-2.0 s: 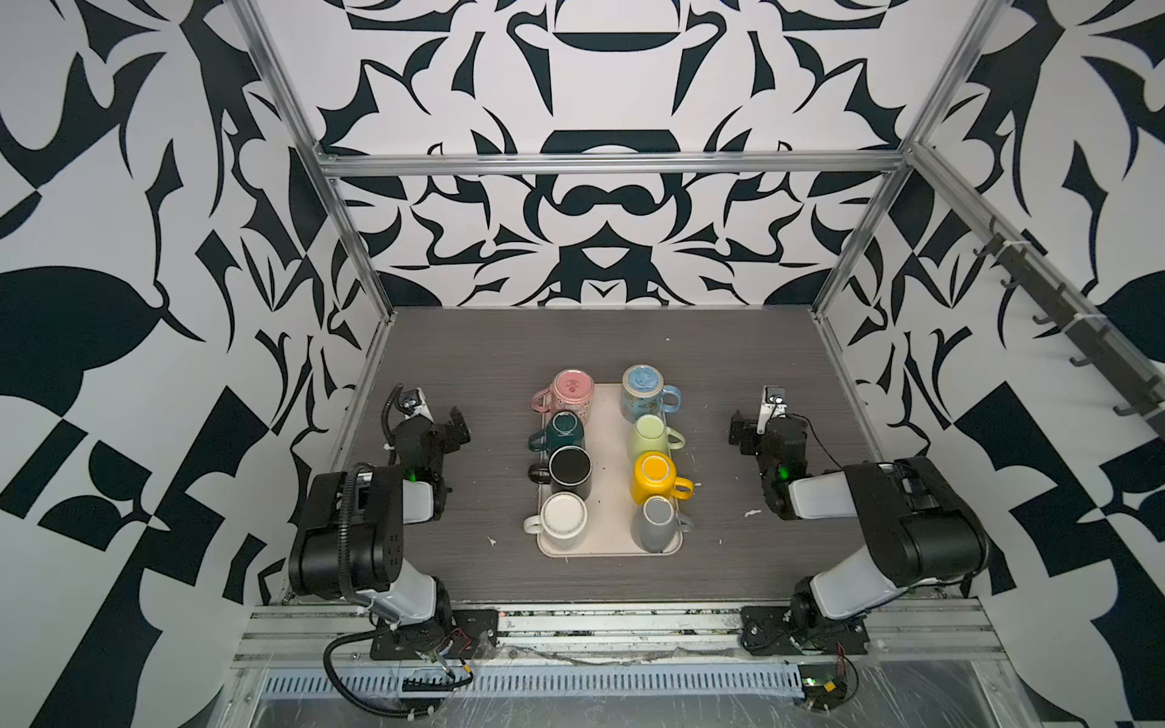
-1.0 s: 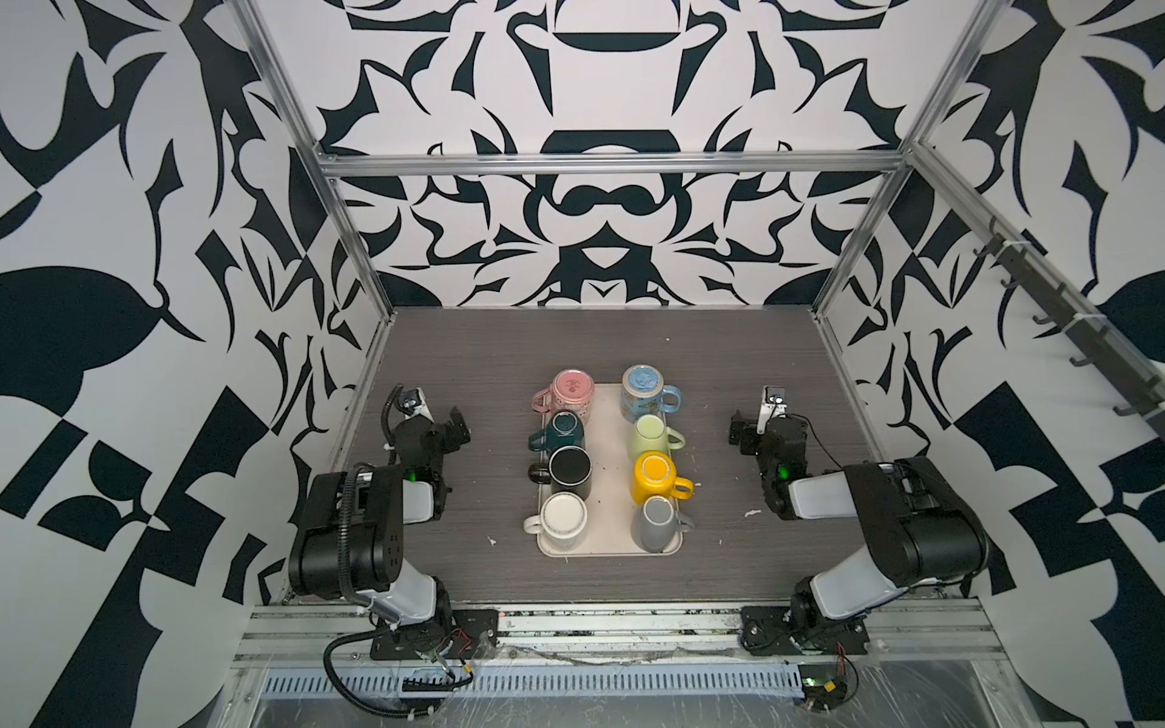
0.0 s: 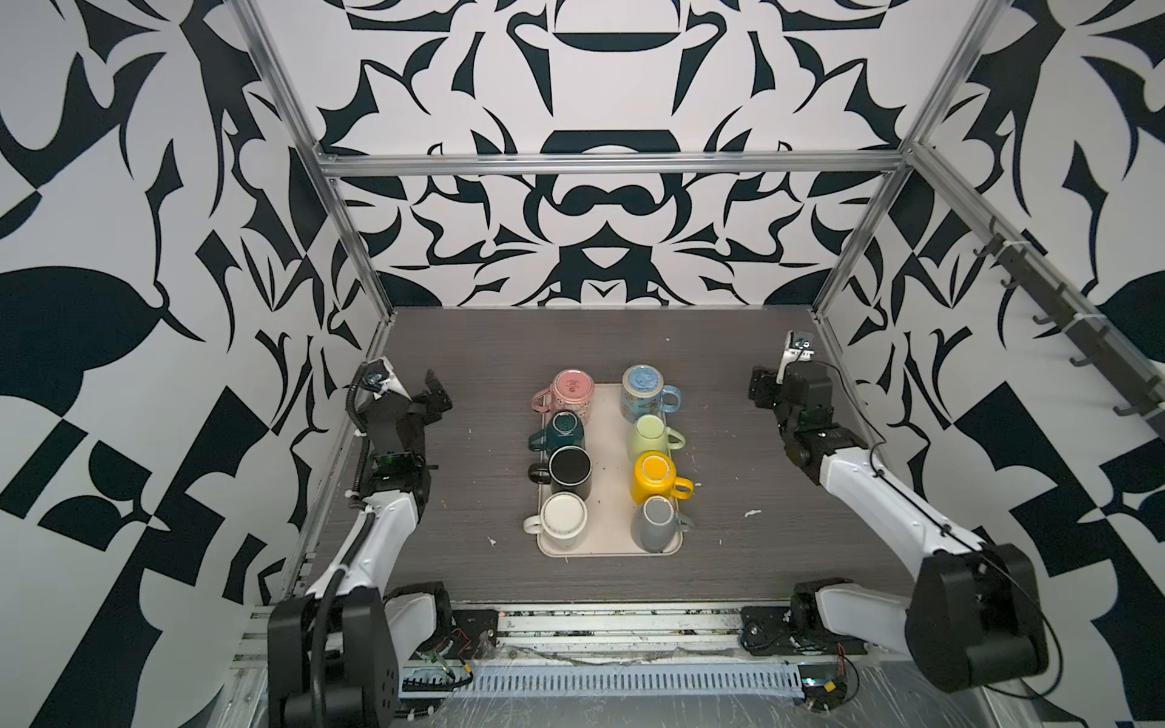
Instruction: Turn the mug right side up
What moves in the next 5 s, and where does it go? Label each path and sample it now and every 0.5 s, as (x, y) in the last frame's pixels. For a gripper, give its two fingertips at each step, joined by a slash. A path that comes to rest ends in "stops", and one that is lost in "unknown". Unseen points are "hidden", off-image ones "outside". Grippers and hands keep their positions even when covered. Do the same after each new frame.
robot's left gripper: (382, 391)/(429, 372) (417, 396)/(448, 365) (439, 405)/(450, 365) stops
robot's right gripper: (759, 368)/(800, 372) (735, 381)/(756, 398) (708, 394)/(710, 420) (681, 389)/(677, 411) (677, 380)/(672, 399) (675, 379)/(669, 398) (668, 383)/(664, 397) (661, 379)/(659, 386) (657, 374)/(655, 381) (651, 361)/(651, 366) (637, 357)/(637, 357)

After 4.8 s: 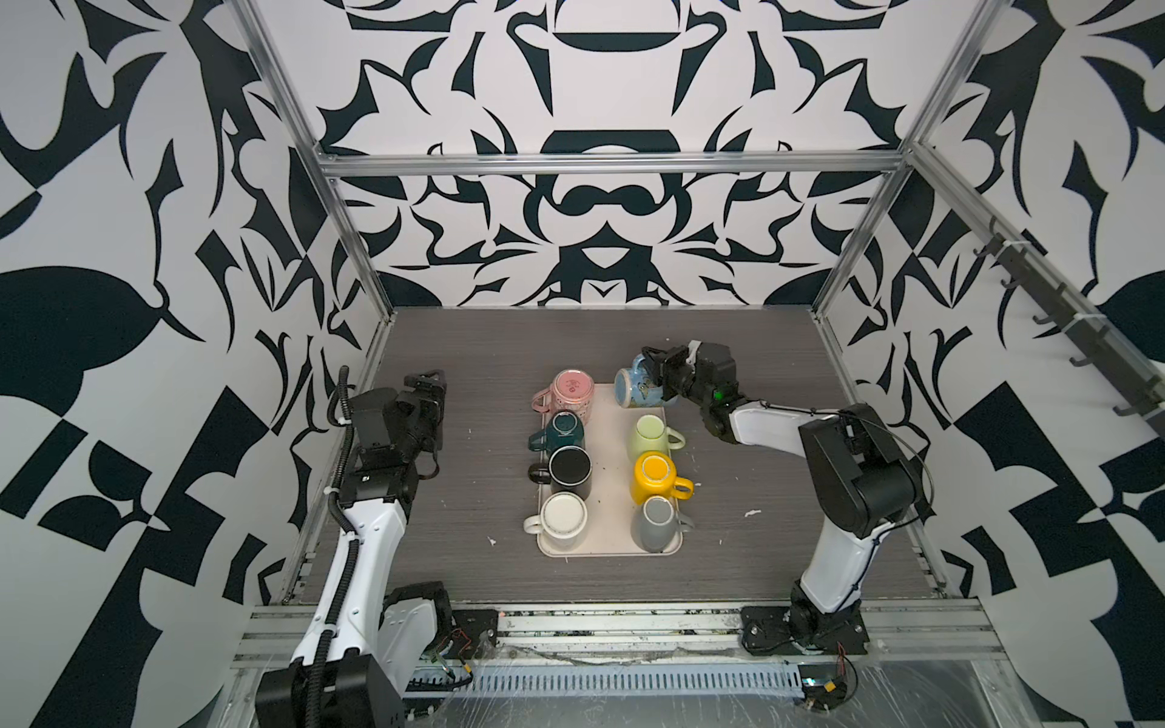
blue mug with yellow inside: (639, 384) (637, 378) (633, 368) (623, 346) (615, 349) (615, 342) (608, 344) (602, 345) stops
robot's left gripper: (438, 412)/(441, 372) (438, 412)/(442, 371) (444, 389)/(450, 358) (476, 325)/(488, 306) (525, 316)/(539, 309) (559, 341)/(575, 346) (568, 364)/(581, 370) (565, 370)/(581, 377) (565, 374)/(580, 381) (569, 377)/(583, 383) (575, 381)/(584, 384)
robot's right gripper: (641, 354)/(641, 355) (633, 359)/(633, 359) (617, 343)/(618, 343) (593, 366)/(594, 366) (587, 386)/(588, 385) (592, 375)/(592, 374) (588, 379)/(588, 378) (583, 383)/(583, 382) stops

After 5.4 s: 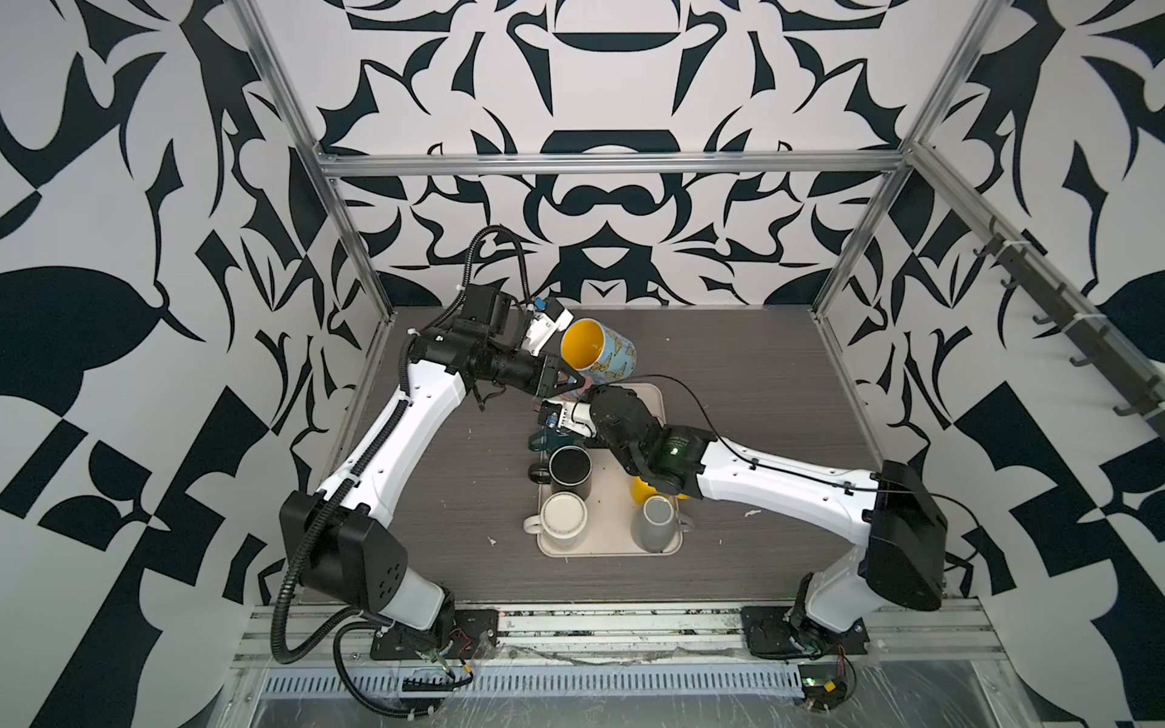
blue mug with yellow inside: (599, 351) (609, 344) (626, 334) (632, 328) (629, 330) (621, 343) (612, 329) (566, 328) (506, 336) stops
robot's left gripper: (579, 382)/(586, 385) (588, 374)/(594, 375) (606, 358)/(612, 360) (612, 348)/(619, 349) (611, 338)/(618, 338) (609, 339)/(615, 339) (603, 330)/(610, 329) (537, 323)/(545, 323) (495, 336)/(502, 335) stops
robot's right gripper: (585, 392)/(585, 391) (596, 386)/(596, 385) (618, 372)/(618, 371) (625, 367)/(627, 363) (626, 361)/(630, 355) (650, 330)/(656, 324) (670, 311)/(679, 306) (682, 330)/(694, 326) (680, 352)/(695, 349) (679, 359)/(693, 356) (679, 361)/(693, 358)

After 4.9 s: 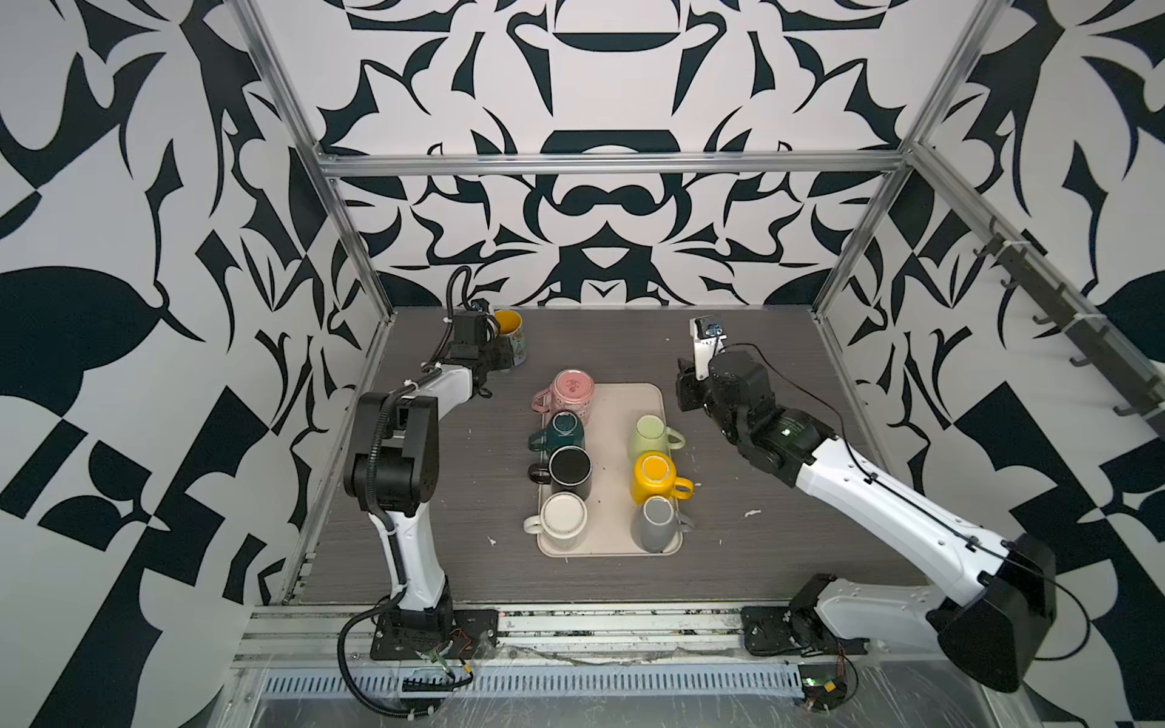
robot's left gripper: (499, 344)/(506, 343) (496, 341)/(504, 340) (494, 344)/(505, 343) (488, 342)/(505, 339) (503, 352)/(518, 342) (522, 398)/(520, 380) (543, 400)/(538, 385) (545, 407)/(541, 392) (549, 400)/(545, 385) (552, 398)/(548, 385) (554, 386)/(553, 381)

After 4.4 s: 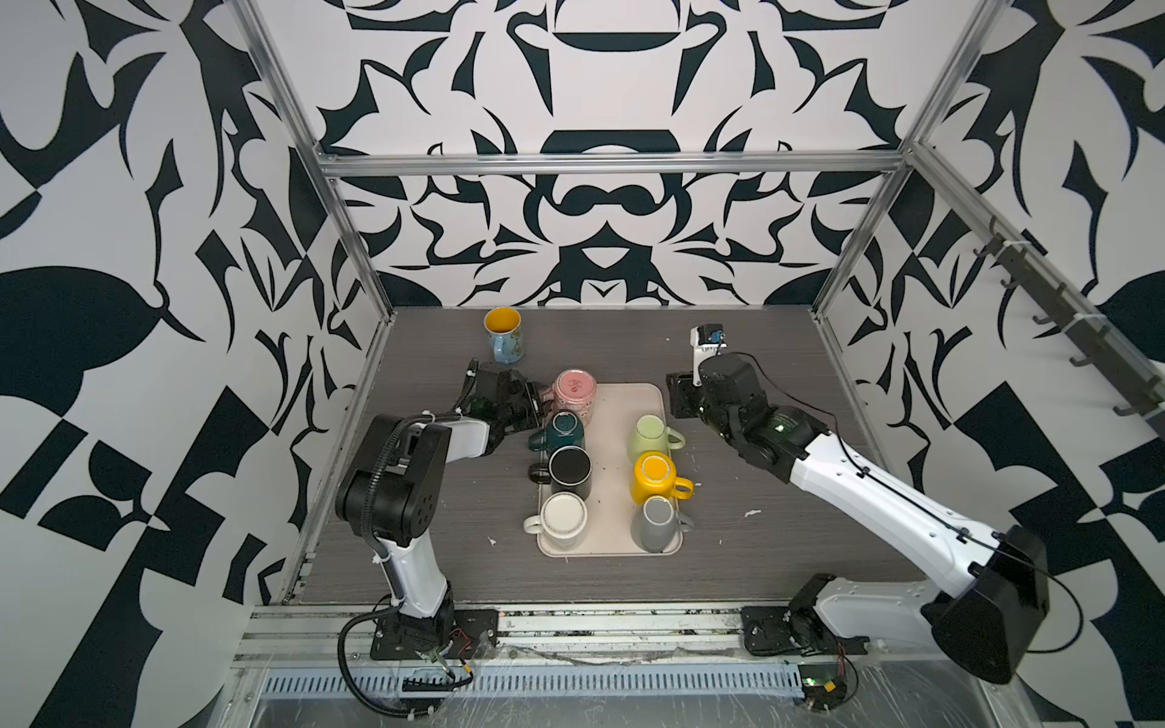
pink mug: (572, 395) (573, 392) (575, 389) (577, 373) (581, 355) (579, 353) (573, 362) (584, 351) (589, 346) (595, 345) (604, 344)
robot's left gripper: (552, 400)/(548, 386) (554, 390)/(552, 382) (559, 373)/(557, 369) (563, 345)/(562, 342) (577, 313)/(577, 311) (611, 332)/(613, 331) (609, 368)/(612, 370) (622, 372)/(624, 375) (625, 371)/(627, 375) (632, 372)/(634, 376) (635, 374)/(637, 378)
robot's right gripper: (667, 376)/(688, 376) (667, 377)/(688, 376) (670, 378)/(691, 377) (672, 379)/(694, 378) (675, 376)/(697, 375) (661, 361)/(683, 358) (653, 344)/(676, 340) (628, 345)/(652, 338) (621, 355)/(645, 346) (617, 367)/(639, 359) (625, 369)/(629, 367)

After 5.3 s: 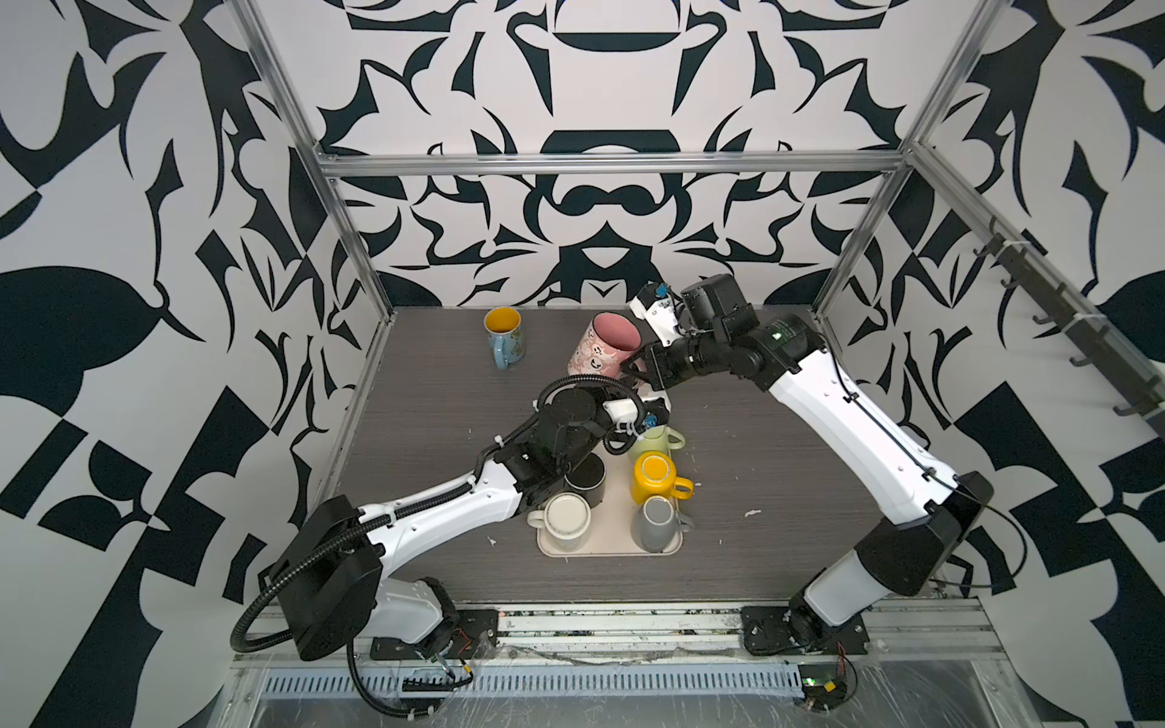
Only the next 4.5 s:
pink mug: (604, 348) (610, 351) (619, 347) (623, 340) (588, 336) (561, 337) (549, 345) stops
robot's left gripper: (635, 376)/(637, 380) (632, 371)/(639, 387) (621, 361)/(633, 387) (590, 344)/(610, 369) (507, 332)/(547, 349) (495, 352)/(535, 361) (498, 358)/(537, 364) (498, 365)/(536, 371) (494, 370)/(533, 375) (493, 374)/(531, 378)
robot's right gripper: (626, 372)/(630, 370) (630, 374)/(634, 372) (633, 364)/(637, 363) (639, 363)/(643, 362) (597, 349)/(601, 348) (568, 346)/(571, 345) (556, 357)/(560, 355) (554, 354)/(558, 353) (542, 339)/(554, 335) (544, 347)/(563, 340)

